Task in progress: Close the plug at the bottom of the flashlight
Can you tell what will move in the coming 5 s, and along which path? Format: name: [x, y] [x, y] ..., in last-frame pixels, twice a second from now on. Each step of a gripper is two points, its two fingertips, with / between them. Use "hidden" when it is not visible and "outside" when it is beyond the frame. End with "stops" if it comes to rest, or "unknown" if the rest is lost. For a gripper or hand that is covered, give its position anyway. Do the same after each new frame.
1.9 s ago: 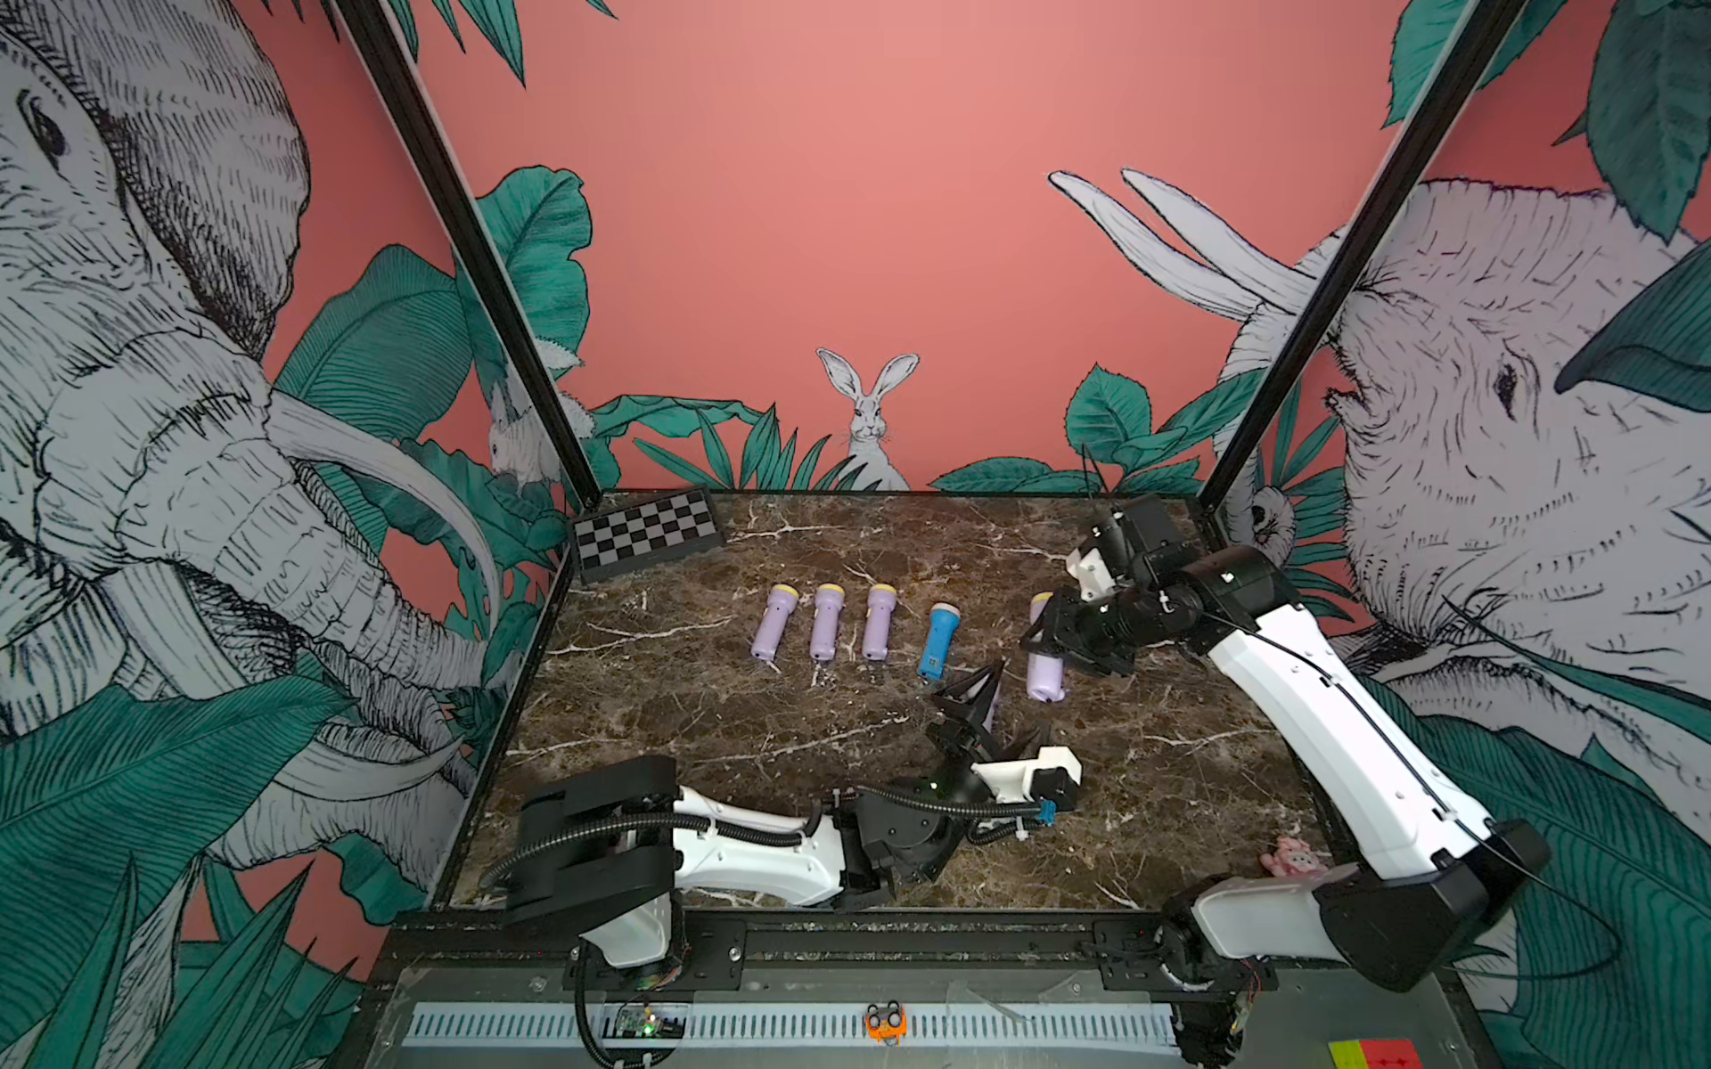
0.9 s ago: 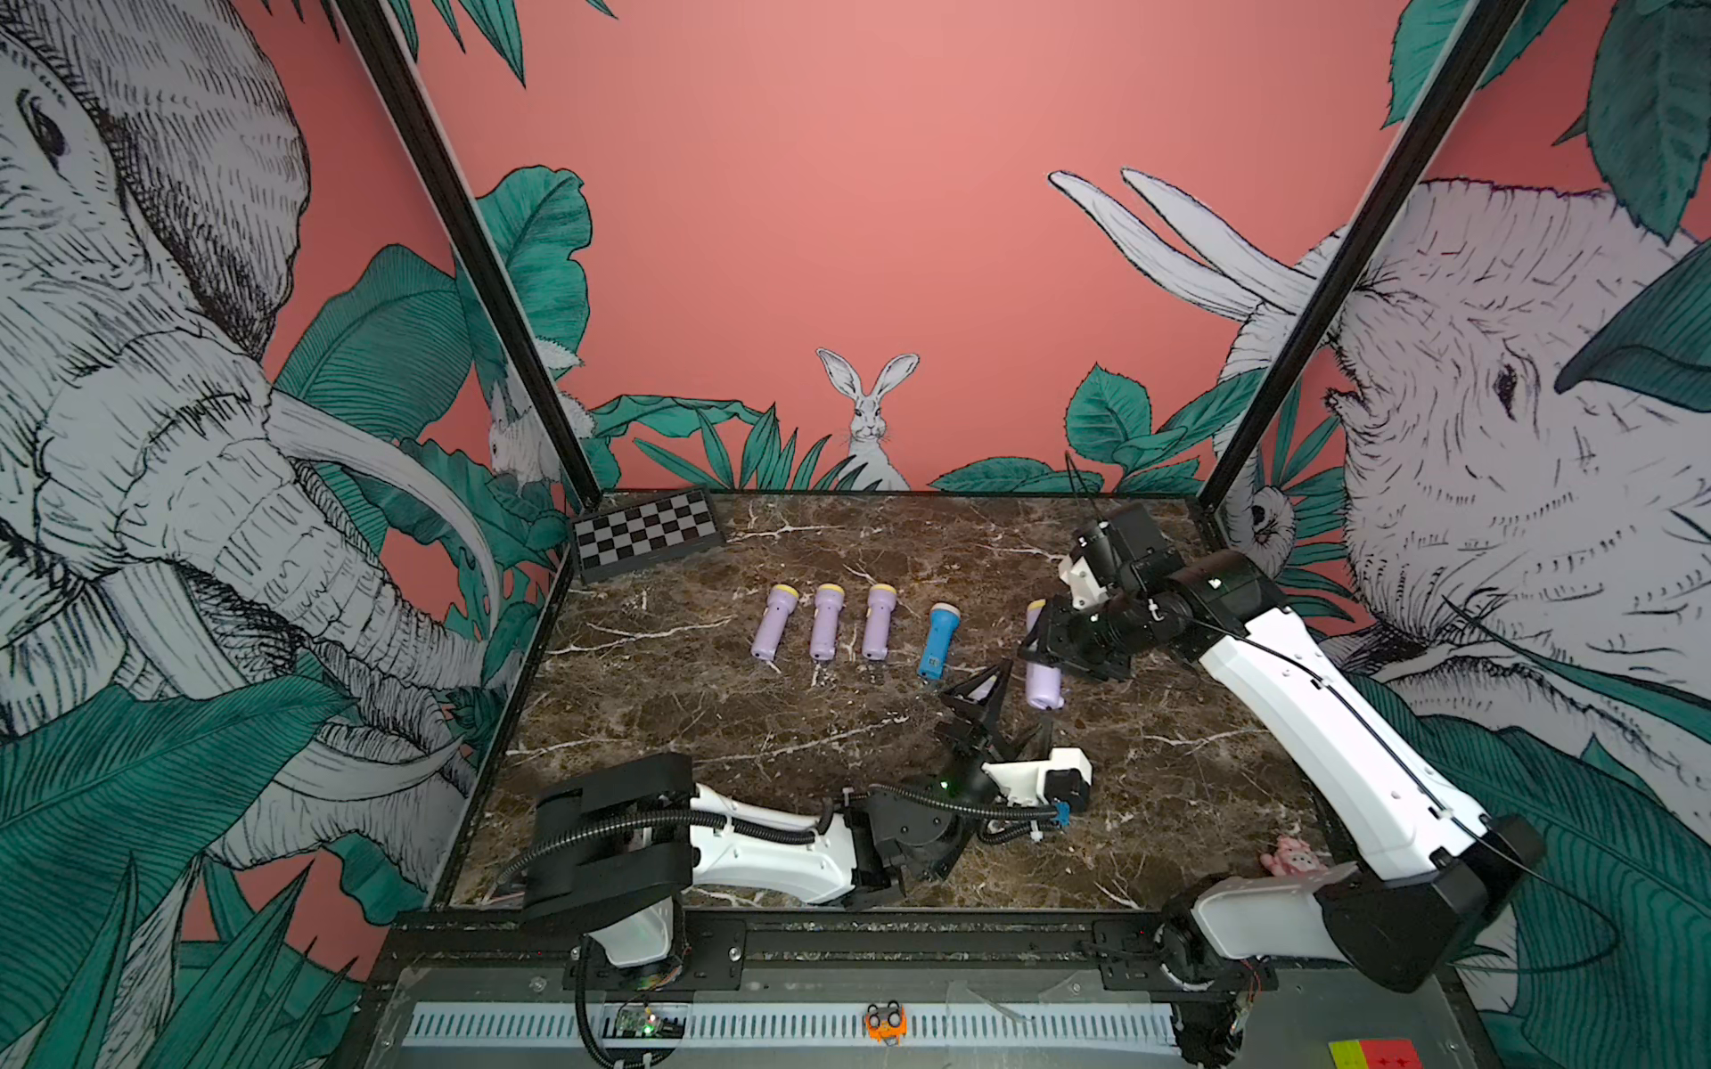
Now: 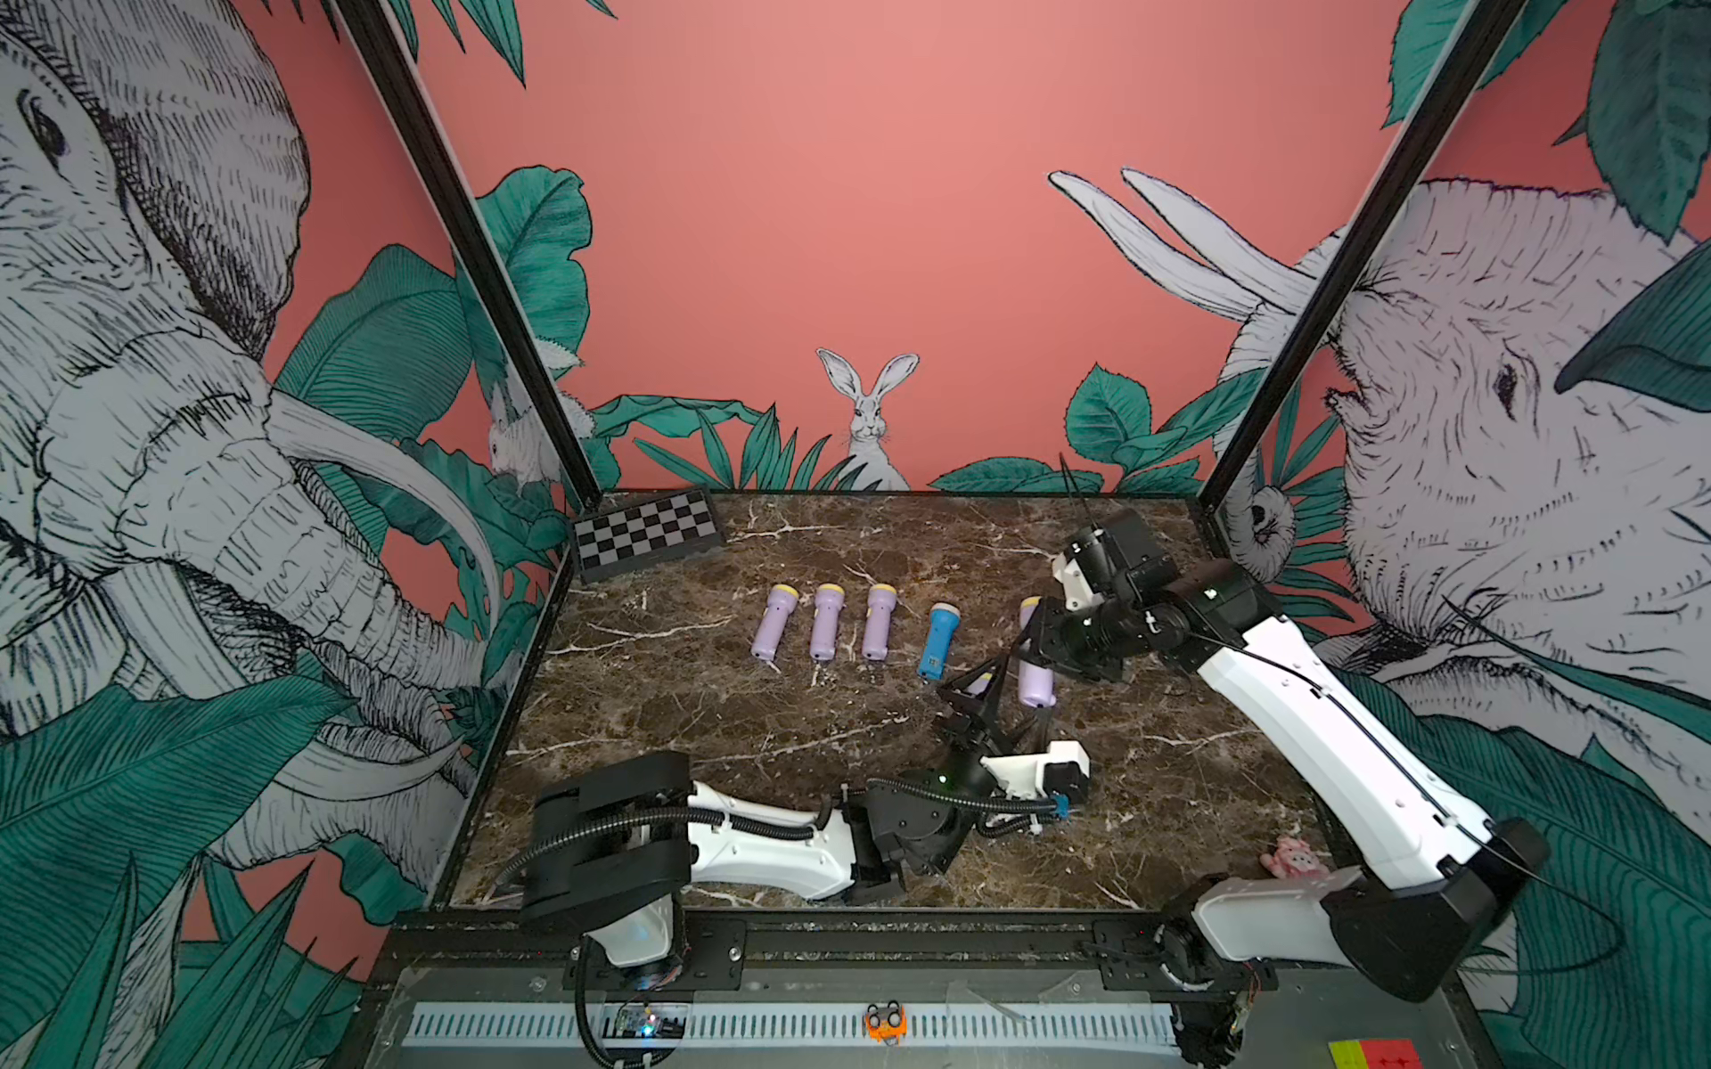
purple flashlight with yellow rim: [1035, 652] [1045, 700] [1056, 681] [1102, 676] stops
robot's left gripper: [1001, 650]/[1037, 701] [938, 595]/[983, 641] [983, 653]/[1022, 703] [1027, 696]/[1063, 746] [1089, 715]/[1139, 782] [1086, 701]/[1134, 757] [1065, 685]/[1124, 739] [1058, 673]/[1119, 724] stops
robot's right gripper: [1013, 653]/[1035, 661] [1023, 700]/[1045, 707] [1036, 680]/[1058, 689] [1083, 682]/[1110, 688] stops

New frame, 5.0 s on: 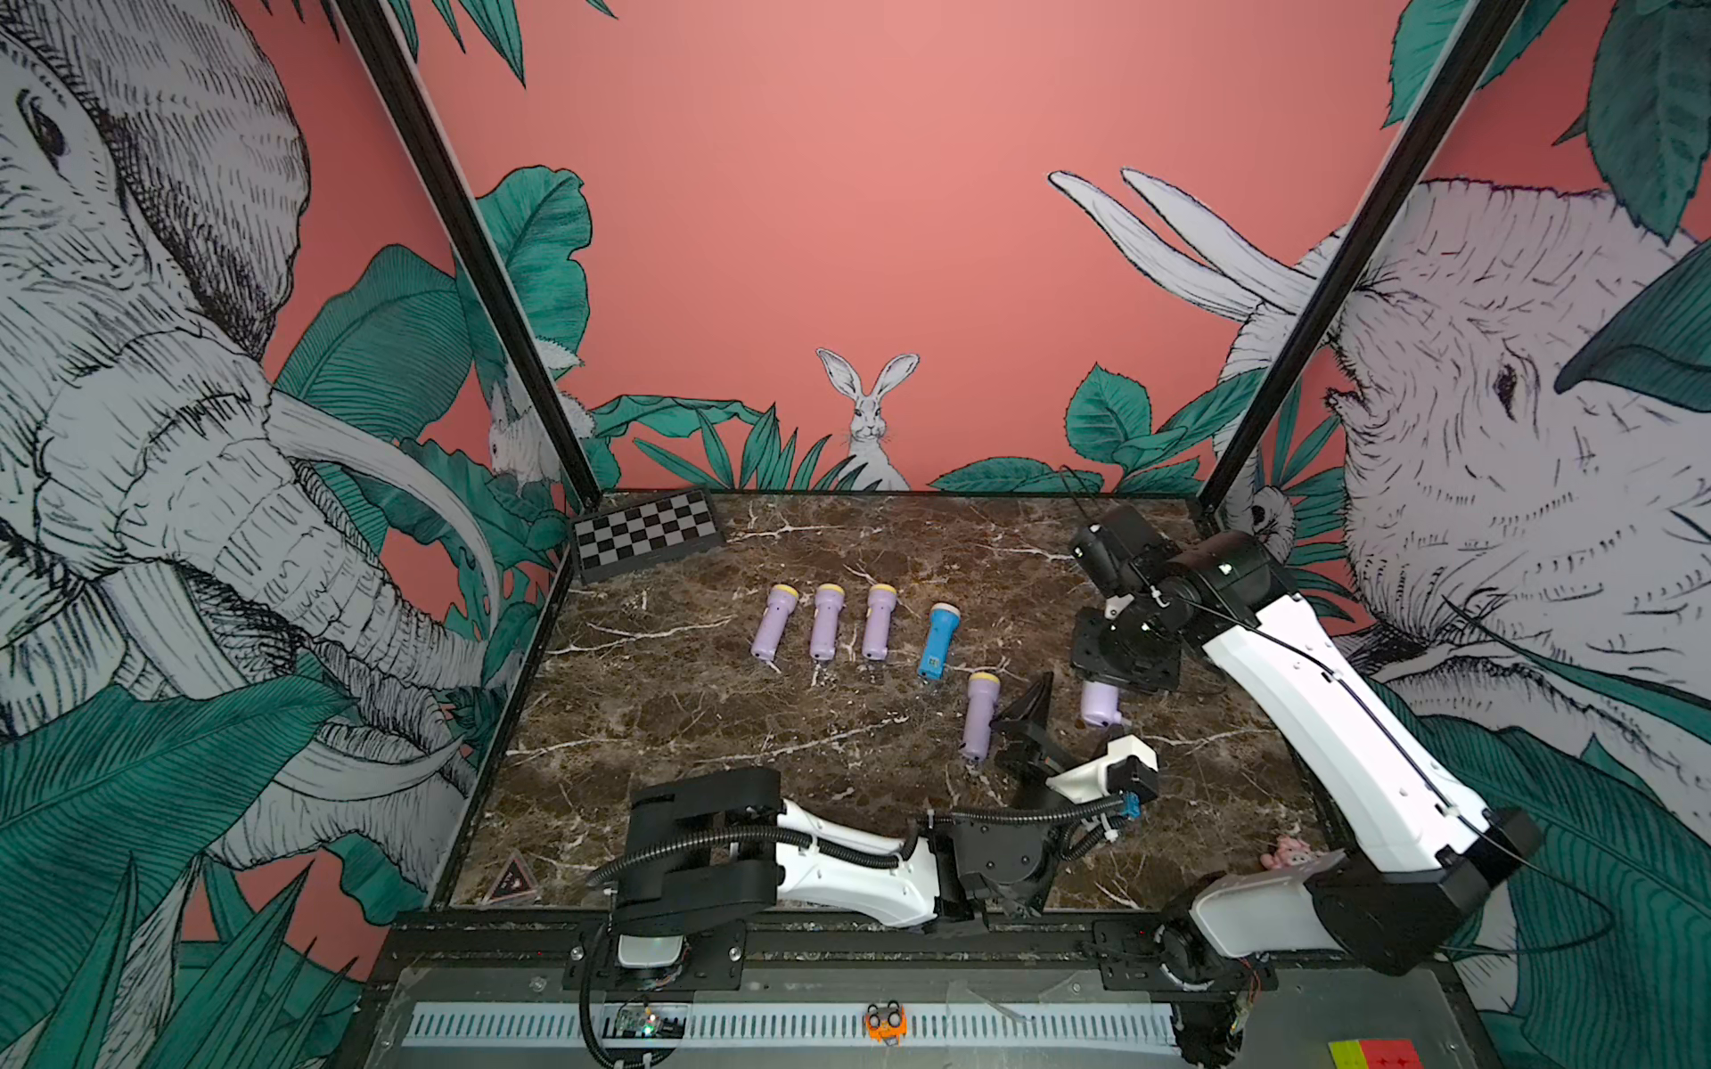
robot's left gripper: [1051, 671]/[1114, 719] [1041, 667]/[1103, 713] [1012, 655]/[1071, 697] [1044, 690]/[1099, 739] [1043, 678]/[1099, 726] [1050, 680]/[1107, 730] [1049, 678]/[1105, 727] [1047, 674]/[1104, 722] [1032, 656]/[1087, 703] [1033, 658]/[1071, 711] [1008, 637]/[1054, 690]

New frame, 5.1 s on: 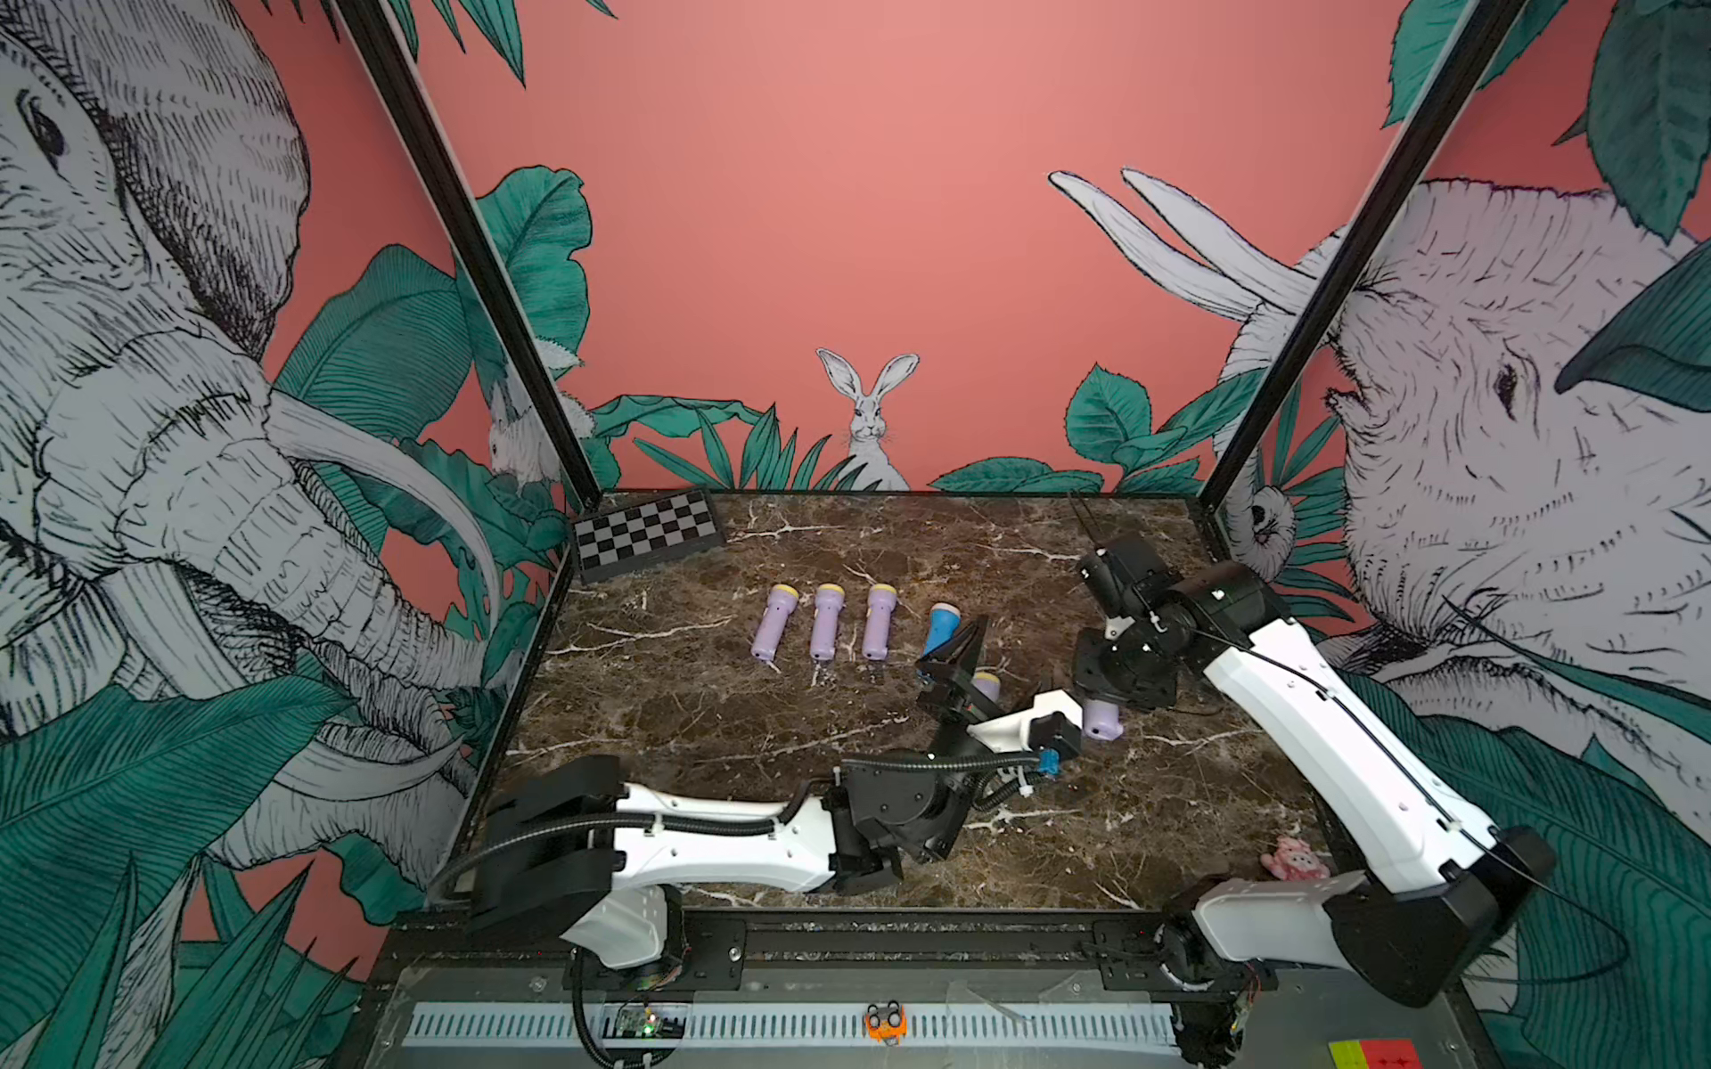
purple flashlight with yellow rim: [1102, 690] [1091, 679] [1056, 665] stops
robot's left gripper: [990, 620]/[1047, 673] [867, 582]/[938, 626] [790, 586]/[863, 613] [775, 588]/[849, 612] [774, 590]/[847, 613] [769, 590]/[842, 613] [639, 591]/[715, 582] [594, 623]/[664, 610] [600, 636]/[665, 630] [637, 636]/[703, 636] [647, 636]/[711, 635]
robot's right gripper: [1081, 686]/[1107, 693] [1073, 680]/[1096, 687] [1040, 667]/[1061, 669] [1036, 662]/[1056, 663] [1033, 662]/[1053, 664] [1017, 657]/[1071, 663] [1092, 571]/[1164, 587] [1144, 631]/[1215, 649] [1122, 634]/[1189, 644] [1111, 636]/[1176, 643] [1110, 635]/[1174, 641]

